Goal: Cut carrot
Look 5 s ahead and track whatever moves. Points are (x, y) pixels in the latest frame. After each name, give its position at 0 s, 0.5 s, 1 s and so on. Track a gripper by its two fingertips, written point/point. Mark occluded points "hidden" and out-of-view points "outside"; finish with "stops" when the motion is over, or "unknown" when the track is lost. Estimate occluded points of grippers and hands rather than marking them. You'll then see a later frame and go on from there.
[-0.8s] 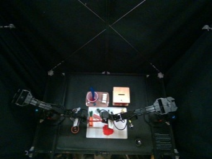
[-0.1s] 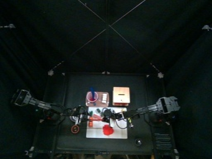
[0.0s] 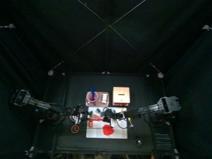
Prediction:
red plastic knife: (97, 120) (100, 109) (100, 100) (97, 98) (95, 99) (94, 100) (95, 100) (95, 100) (95, 98) (96, 95) (97, 94)
robot's left gripper: (91, 113)/(90, 120) (90, 111)/(89, 118) (87, 111)/(86, 118) (88, 107)/(87, 114) (89, 99)/(89, 107) (91, 98)/(92, 106) (96, 97)/(96, 105) (97, 99)/(98, 103) (97, 98)/(97, 101) (97, 98)/(97, 100) (94, 93)/(94, 95)
robot's right gripper: (103, 121)/(103, 120) (108, 113)/(108, 113) (106, 103)/(107, 103) (104, 100)/(104, 100) (102, 102)/(102, 101) (102, 103)/(102, 103) (102, 104)/(102, 103) (102, 103)/(102, 103) (101, 104)/(102, 102) (103, 106)/(104, 100) (108, 107)/(109, 101)

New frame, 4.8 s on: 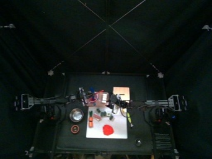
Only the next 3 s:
red plastic knife: (96, 94) (98, 94) (99, 94) (101, 93) (103, 92) (105, 89) (105, 89)
robot's left gripper: (94, 94)/(95, 96) (94, 94)/(95, 96) (97, 94)/(97, 96) (96, 93)/(97, 97) (96, 92)/(97, 97) (93, 93)/(94, 98) (92, 95)/(93, 100)

